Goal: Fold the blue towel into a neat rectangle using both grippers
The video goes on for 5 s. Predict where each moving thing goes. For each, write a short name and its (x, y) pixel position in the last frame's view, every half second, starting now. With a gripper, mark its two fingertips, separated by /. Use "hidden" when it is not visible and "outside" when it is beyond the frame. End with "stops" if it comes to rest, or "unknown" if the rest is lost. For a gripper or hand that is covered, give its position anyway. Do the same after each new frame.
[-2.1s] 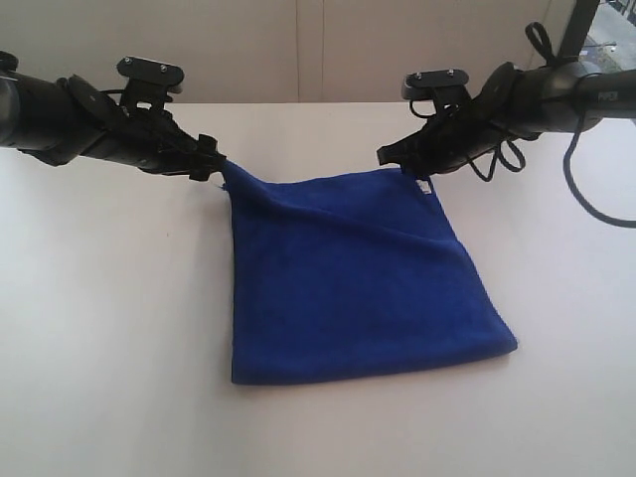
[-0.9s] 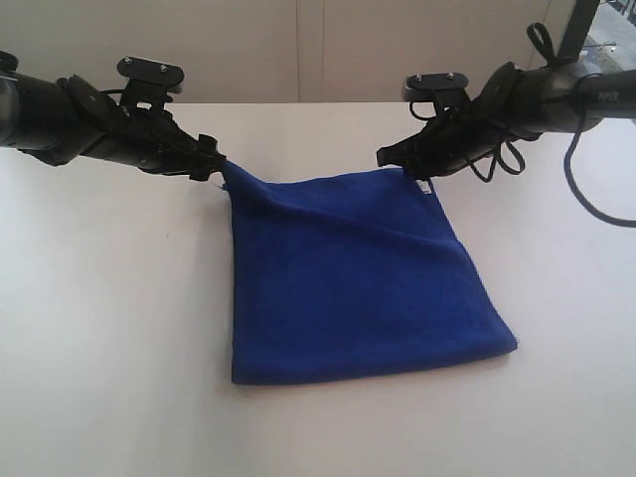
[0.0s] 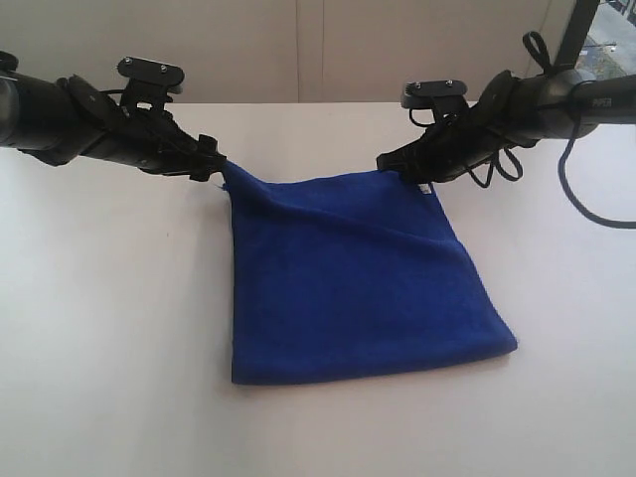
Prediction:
robot's left gripper: (169, 152)/(225, 159) (169, 152)/(225, 159) (169, 152)/(225, 159) (169, 152)/(225, 159) (169, 152)/(225, 159) (169, 152)/(225, 159) (177, 152)/(222, 157) (182, 203)/(184, 203) (188, 263)/(191, 262) (264, 289)/(268, 290) (265, 339)/(268, 339)
robot's right gripper: (402, 178)/(413, 177) (408, 170)/(409, 170) (419, 157)/(420, 157) (425, 156)/(426, 156) (426, 167)/(427, 167) (420, 174)/(434, 171) (428, 151)/(443, 149) (471, 175)/(471, 175) (508, 218)/(508, 218) (491, 271)/(491, 271) (491, 301)/(492, 301)

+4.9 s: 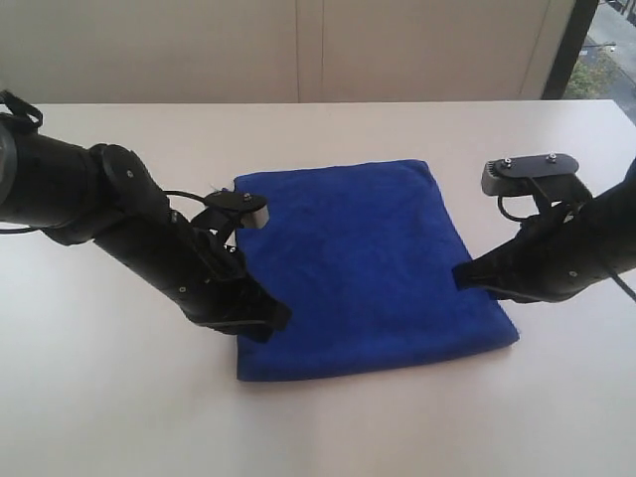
blue towel: (358, 274) (358, 274) (357, 277) (355, 278) (353, 279) (352, 279) (352, 279) (347, 282) stops
robot's left gripper: (266, 332)/(269, 333) (258, 355)/(261, 356) (251, 357)/(254, 358) (234, 343)/(237, 344) (231, 353)/(234, 354) (231, 354)/(234, 355) (228, 354)/(238, 356) (215, 347)/(252, 358) (221, 314)/(256, 325) (237, 317)/(240, 318) (201, 342)/(203, 345)
robot's right gripper: (493, 290)/(493, 290) (490, 340)/(490, 340) (489, 359)/(489, 359) (489, 359)/(489, 359) (489, 353)/(490, 353) (490, 323)/(491, 323) (490, 323)/(491, 323) (490, 321)/(491, 321) (490, 315)/(490, 315) (491, 307)/(491, 307) (492, 284)/(492, 284)

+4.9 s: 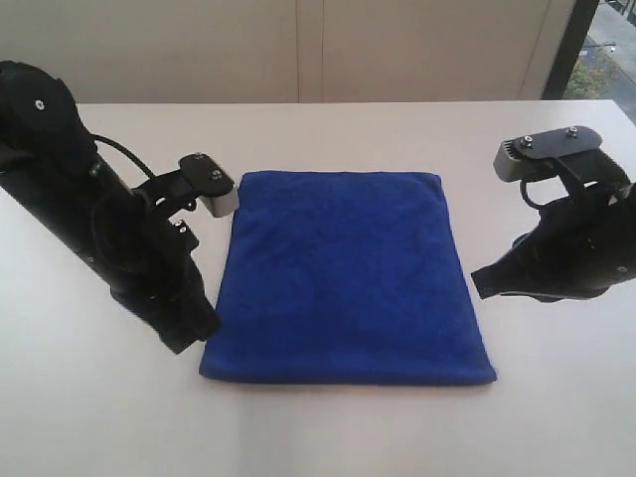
robot's left gripper: (210, 326)/(212, 329) (191, 364)/(192, 368) (208, 341)/(209, 351) (220, 357)/(217, 395) (218, 351)/(215, 388) (218, 358)/(215, 395) (219, 350)/(216, 387) (219, 350)/(216, 387) (217, 361)/(214, 398) (217, 362)/(214, 398) (217, 372)/(217, 378)
robot's right gripper: (499, 283)/(499, 283) (468, 343)/(469, 337) (470, 383)/(472, 345) (477, 384)/(475, 334) (484, 397)/(479, 347) (486, 412)/(481, 369) (484, 390)/(479, 347) (484, 402)/(479, 359) (483, 398)/(479, 356) (482, 390)/(479, 362) (481, 381)/(480, 371)

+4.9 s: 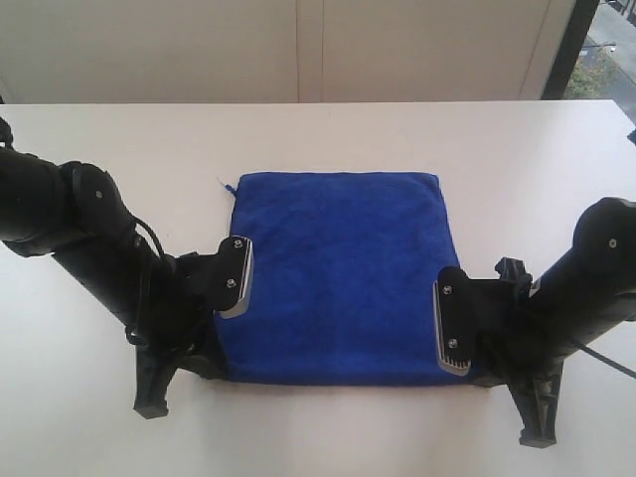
blue towel: (343, 284) (330, 295) (322, 315) (323, 293) (323, 276) (323, 265) (320, 258) (319, 249) (318, 241) stops
robot's left gripper: (217, 370)/(217, 379) (213, 376)/(213, 382) (168, 431)/(168, 437) (182, 309)/(184, 314) (193, 224)/(195, 229) (208, 212)/(210, 216) (203, 216)/(205, 220) (211, 184)/(214, 188) (212, 199)/(215, 203) (213, 197)/(216, 201) (205, 192)/(208, 196)
robot's right gripper: (482, 383)/(480, 369) (483, 367)/(483, 364) (495, 396)/(495, 393) (471, 265)/(471, 263) (440, 215)/(440, 214) (435, 196)/(435, 195) (426, 196)/(427, 194) (422, 166)/(422, 164) (421, 177)/(422, 176) (421, 165)/(421, 164) (421, 161)/(422, 160)

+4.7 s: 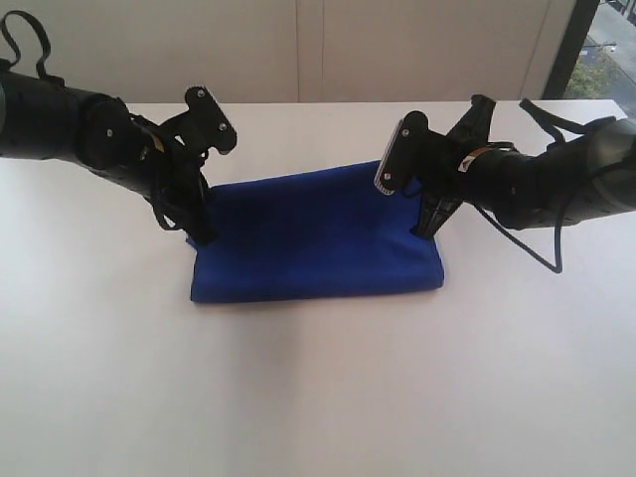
blue towel: (317, 236) (315, 236) (313, 236) (308, 241) (304, 245) (304, 245) (306, 245) (311, 243) stops
robot's left gripper: (208, 195)/(211, 199) (205, 192)/(208, 196) (197, 191)/(200, 195) (191, 184)/(205, 201) (174, 216)/(181, 221) (208, 245)/(211, 246) (209, 270)/(212, 271) (213, 262)/(215, 263) (214, 257)/(216, 258) (210, 260)/(212, 261) (206, 254)/(208, 255)
robot's right gripper: (421, 163)/(422, 162) (420, 162)/(421, 161) (414, 162)/(415, 161) (408, 175)/(420, 149) (428, 159)/(430, 157) (402, 230)/(402, 230) (414, 264)/(414, 264) (414, 276)/(414, 276) (417, 278)/(417, 278) (417, 274)/(417, 274) (421, 261)/(421, 261)

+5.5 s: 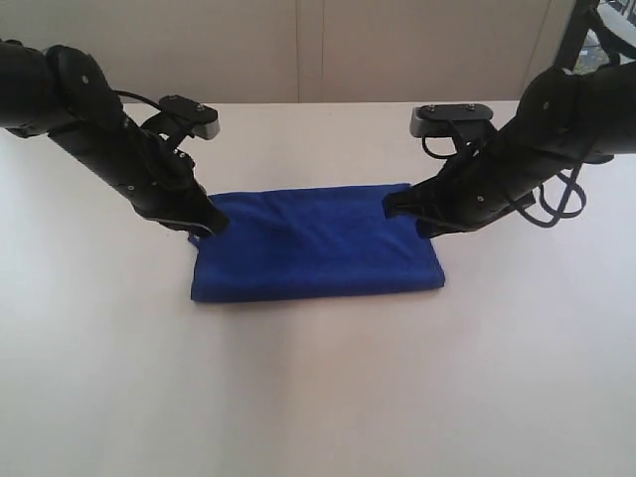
blue towel: (314, 244) (314, 244) (311, 246) (306, 246) stops
robot's left gripper: (209, 229)/(212, 230) (225, 226)/(228, 226) (218, 246)/(220, 246) (209, 248)/(212, 249) (208, 207)/(210, 208) (136, 259)/(139, 259) (152, 250)/(155, 250) (162, 268)/(165, 268) (174, 258)/(177, 258) (176, 253)/(179, 253) (176, 248)/(180, 248)
robot's right gripper: (421, 230)/(421, 230) (398, 210)/(398, 210) (397, 217)/(397, 217) (397, 217)/(397, 217) (400, 196)/(400, 196) (439, 253)/(439, 253) (441, 278)/(441, 278) (429, 283)/(430, 283) (431, 291)/(431, 291) (436, 275)/(436, 275) (432, 279)/(432, 279)

